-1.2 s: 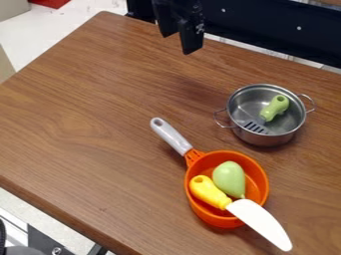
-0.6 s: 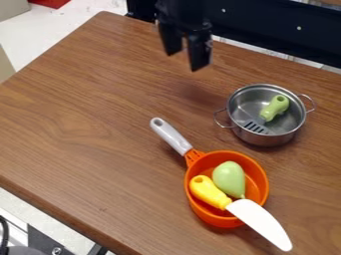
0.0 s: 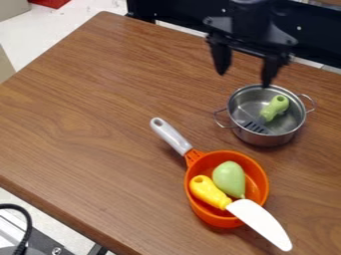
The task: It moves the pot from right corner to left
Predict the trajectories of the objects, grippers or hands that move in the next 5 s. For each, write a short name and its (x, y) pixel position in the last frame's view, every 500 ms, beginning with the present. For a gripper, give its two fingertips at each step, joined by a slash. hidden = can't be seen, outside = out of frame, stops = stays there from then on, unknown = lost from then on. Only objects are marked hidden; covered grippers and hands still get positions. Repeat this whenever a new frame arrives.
steel pot: (266, 114) (266, 114) (266, 114) (266, 114) (264, 113) (263, 114) (258, 113) (252, 107) (235, 95) (218, 83) (198, 75)
green-handled spatula: (267, 116) (267, 116) (267, 116) (267, 115) (265, 114) (263, 114) (258, 112) (252, 105) (236, 93) (220, 80) (201, 73)
black robot gripper: (221, 74)/(266, 87) (259, 92)/(308, 104) (277, 104)/(326, 115) (272, 113)/(319, 123) (274, 130)/(313, 139) (284, 129)/(306, 134) (286, 126)/(297, 130) (279, 118)/(289, 122) (261, 104)/(271, 107) (243, 89)/(252, 92) (222, 79)/(230, 82)

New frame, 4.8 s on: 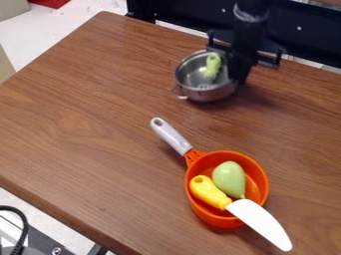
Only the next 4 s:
steel pot: (207, 76) (184, 74) (161, 73) (146, 74) (137, 76) (128, 78) (122, 79) stops
green-handled spatula: (210, 73) (187, 72) (164, 72) (150, 73) (141, 75) (132, 77) (127, 78) stops
black robot gripper: (232, 80)/(241, 84) (207, 76)/(214, 80) (181, 72)/(188, 76) (164, 74)/(173, 78) (153, 79)/(166, 84) (142, 84)/(159, 90) (131, 83)/(161, 94) (145, 73)/(178, 83) (157, 58)/(194, 67)

